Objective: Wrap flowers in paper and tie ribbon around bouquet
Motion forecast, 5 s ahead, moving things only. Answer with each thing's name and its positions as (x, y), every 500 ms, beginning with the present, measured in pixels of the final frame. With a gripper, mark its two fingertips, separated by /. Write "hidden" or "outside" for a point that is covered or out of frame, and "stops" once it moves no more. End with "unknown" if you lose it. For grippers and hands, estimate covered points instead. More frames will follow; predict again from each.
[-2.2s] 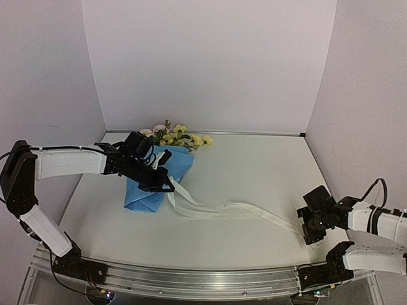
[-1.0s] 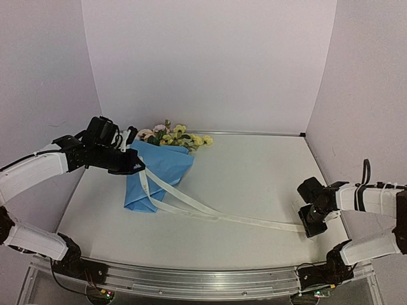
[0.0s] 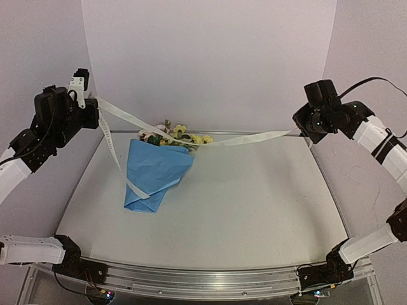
cream printed ribbon: (173, 139) (181, 159) (189, 180) (197, 200) (195, 202) stops
flower bouquet in blue paper: (161, 164) (161, 164) (161, 164) (161, 164) (161, 164) (161, 164) (161, 164) (161, 164) (164, 163) (168, 162) (175, 161)
left gripper: (97, 100)/(97, 104) (107, 128)/(107, 132) (117, 156)/(116, 160) (127, 184)/(126, 187) (128, 174)/(121, 181) (127, 161)/(115, 171) (132, 163)/(120, 173) (137, 167)/(127, 176) (142, 166)/(131, 175) (143, 165)/(132, 174) (123, 164)/(114, 174)
right gripper: (299, 130)/(301, 133) (303, 151)/(306, 154) (308, 173)/(310, 175) (312, 194)/(315, 196) (275, 180)/(286, 186) (235, 163)/(254, 174) (194, 163)/(211, 175) (168, 169)/(182, 180) (162, 170)/(177, 181) (173, 178)/(177, 181) (180, 174)/(183, 177)

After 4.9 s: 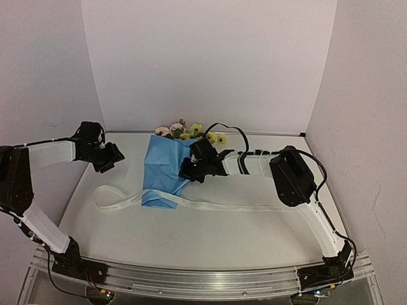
cream printed ribbon: (191, 204) (194, 205) (194, 206) (194, 206) (194, 207) (194, 210) (194, 211) stops
flower bouquet in blue paper: (174, 161) (178, 160) (186, 158) (188, 158) (190, 158) (193, 162) (194, 164) (198, 165) (202, 172) (202, 182) (202, 188)
left gripper: (124, 158)/(114, 166) (121, 182)/(113, 193) (95, 181)/(91, 189) (111, 181)/(107, 188) (130, 181)/(127, 188) (147, 188)/(144, 192) (155, 195)/(152, 199) (158, 202)/(155, 206) (161, 199)/(158, 202) (163, 194)/(159, 198) (161, 187)/(156, 192)
right gripper: (179, 175)/(182, 178) (183, 172)/(186, 175) (192, 171)/(195, 174) (194, 169)/(198, 171) (196, 166)/(199, 169) (201, 172)/(204, 175) (201, 173)/(205, 176) (204, 172)/(208, 174) (210, 181)/(213, 183) (212, 192)/(216, 194) (212, 198)/(216, 201)

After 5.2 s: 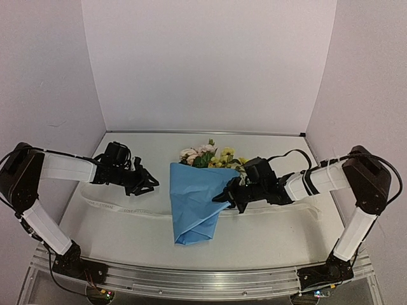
flower bouquet in blue paper: (203, 190) (206, 192) (209, 194) stops
left gripper: (159, 184)/(154, 189) (172, 187)/(167, 192) (187, 190)/(181, 194) (192, 192)/(186, 196) (198, 193)/(192, 198) (204, 193)/(198, 198) (210, 193)/(204, 197) (196, 185)/(189, 190) (175, 174)/(167, 180) (154, 163)/(145, 171) (102, 174)/(89, 189)
right gripper: (212, 200)/(216, 202) (217, 195)/(230, 204) (223, 189)/(245, 207) (233, 180)/(251, 195) (243, 170)/(257, 184) (268, 178)/(281, 196) (296, 191)/(310, 213) (306, 193)/(317, 211) (309, 191)/(316, 202) (312, 189)/(316, 193) (300, 176)/(303, 179)

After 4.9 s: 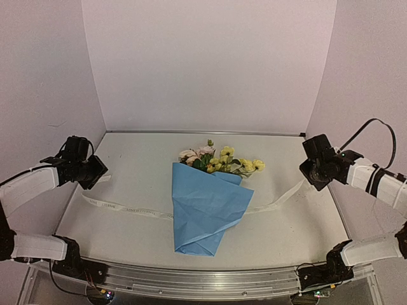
cream printed ribbon: (188, 213) (188, 213) (189, 212) (196, 209) (206, 195) (212, 192) (212, 204) (216, 208) (216, 206) (215, 208) (214, 209)
left gripper: (107, 170)/(93, 185) (89, 184)/(79, 197) (92, 178)/(87, 184) (119, 146)/(117, 149) (199, 144)/(198, 147) (239, 180)/(237, 182) (253, 197)/(252, 199) (226, 198)/(222, 202) (180, 170)/(172, 176) (178, 172)/(170, 177) (175, 180)/(165, 185)
right gripper: (303, 177)/(306, 180) (293, 174)/(295, 176) (288, 170)/(291, 173) (279, 158)/(281, 161) (268, 150)/(270, 152) (259, 142)/(261, 144) (250, 137)/(252, 139) (237, 145)/(238, 147) (211, 161)/(213, 163) (198, 174)/(200, 176) (196, 185)/(201, 186)

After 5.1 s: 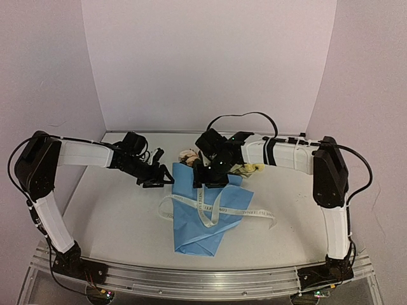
left gripper: (174, 182)/(164, 186) (177, 187)/(167, 190) (178, 188)/(168, 192) (179, 192)/(170, 194) (179, 193)/(171, 195) (179, 193)/(171, 195) (179, 194)/(172, 196) (179, 197)/(172, 198) (178, 191)/(172, 192) (176, 189)/(171, 190) (175, 200)/(172, 201)
right gripper: (196, 186)/(201, 187) (196, 186)/(201, 187) (198, 189)/(203, 190) (198, 185)/(202, 185) (194, 192)/(197, 193) (189, 200)/(192, 202) (185, 209)/(187, 211) (182, 211)/(184, 213) (180, 212)/(182, 214) stops

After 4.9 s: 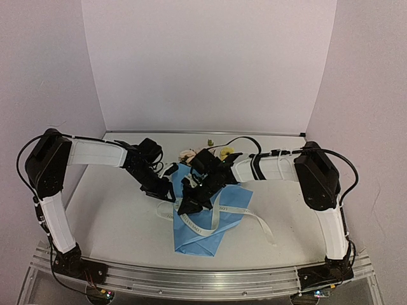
cream printed ribbon: (214, 215) (214, 214) (214, 209) stops
left gripper: (176, 200)/(172, 202) (172, 195)/(170, 197) (175, 190)/(173, 192) (178, 192)/(176, 195) (181, 201)/(178, 204) (181, 202)/(179, 205) (178, 186)/(176, 189) (179, 183)/(172, 186) (180, 181)/(169, 184) (177, 183)/(170, 185) (174, 185)/(171, 187)
right gripper: (178, 213)/(180, 215) (178, 211)/(180, 213) (180, 200)/(182, 202) (184, 192)/(191, 195) (193, 190)/(204, 194) (207, 191)/(219, 194) (218, 195)/(229, 196) (221, 197)/(232, 197) (223, 198)/(234, 198) (223, 199)/(231, 200) (222, 199)/(228, 201)

